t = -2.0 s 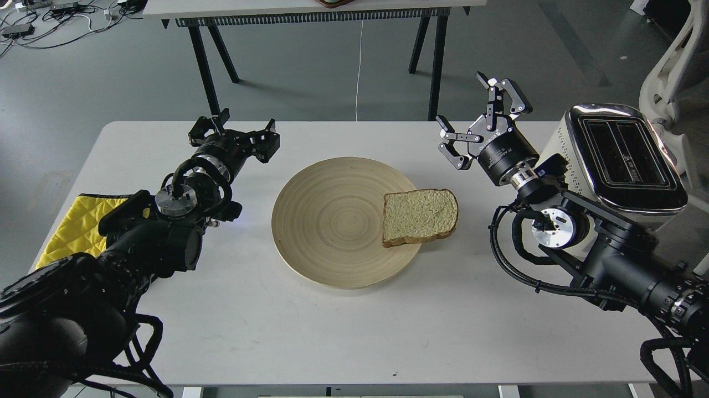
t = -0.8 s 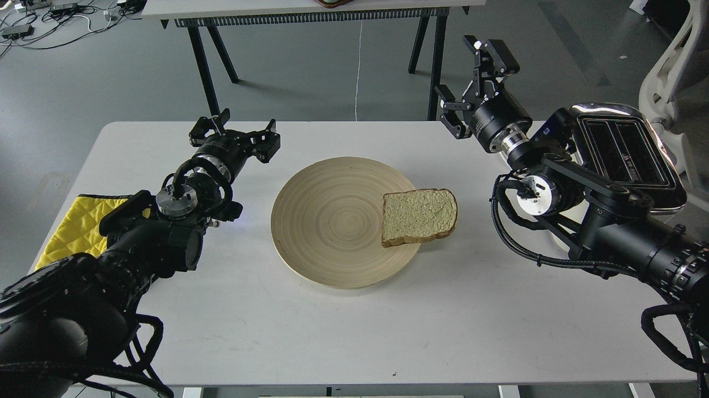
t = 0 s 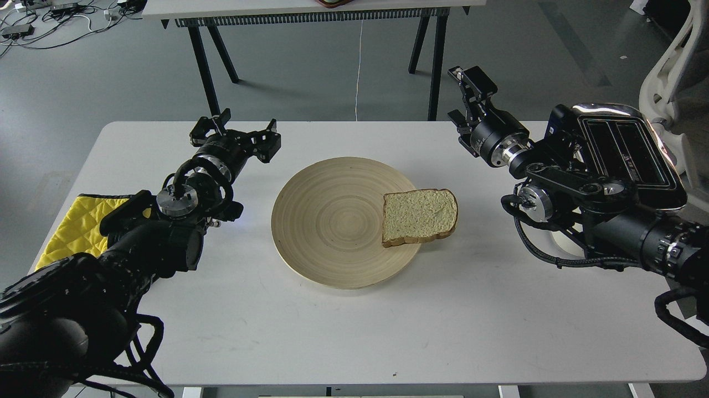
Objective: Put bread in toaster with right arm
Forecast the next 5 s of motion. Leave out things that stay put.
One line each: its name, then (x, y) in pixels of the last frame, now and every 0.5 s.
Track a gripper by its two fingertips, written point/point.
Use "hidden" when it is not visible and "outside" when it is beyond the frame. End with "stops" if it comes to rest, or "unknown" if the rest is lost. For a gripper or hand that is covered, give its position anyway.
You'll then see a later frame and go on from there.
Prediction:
slice of bread: (419, 217) (419, 217) (419, 217) (419, 217) (419, 217) (419, 217) (419, 217) (418, 217) (414, 215) (416, 187) (454, 89)
robot's right gripper: (452, 73)/(451, 113) (442, 106)/(448, 141) (451, 132)/(459, 166) (461, 157)/(467, 192) (452, 178)/(460, 211) (446, 195)/(452, 216) (444, 200)/(450, 217) (444, 201)/(447, 213) (441, 202)/(443, 208) (434, 172)/(436, 178) (474, 74)/(475, 80)

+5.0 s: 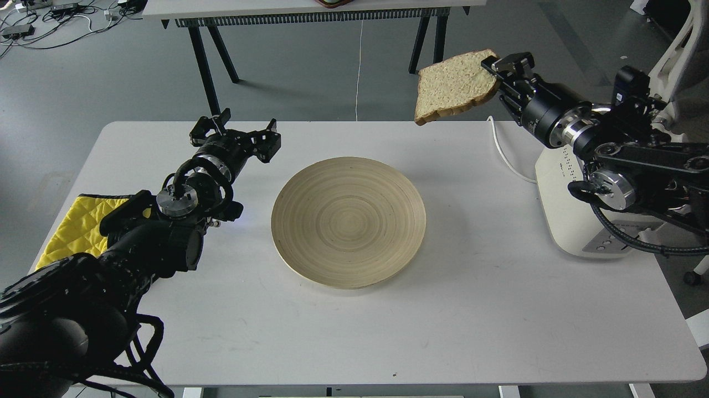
slice of bread: (455, 86) (602, 47) (671, 95) (663, 105) (652, 117) (641, 128) (625, 136) (609, 143) (605, 144) hidden (605, 144)
robot's right gripper: (479, 70)/(480, 76) (638, 17)/(641, 23) (707, 62)/outside (688, 76)/(692, 79) (681, 90)/(685, 94) (668, 103)/(672, 106) (661, 113)/(667, 118) (647, 114)/(661, 125) (604, 78)/(625, 104) (497, 35)/(500, 78) (456, 55)/(436, 102)

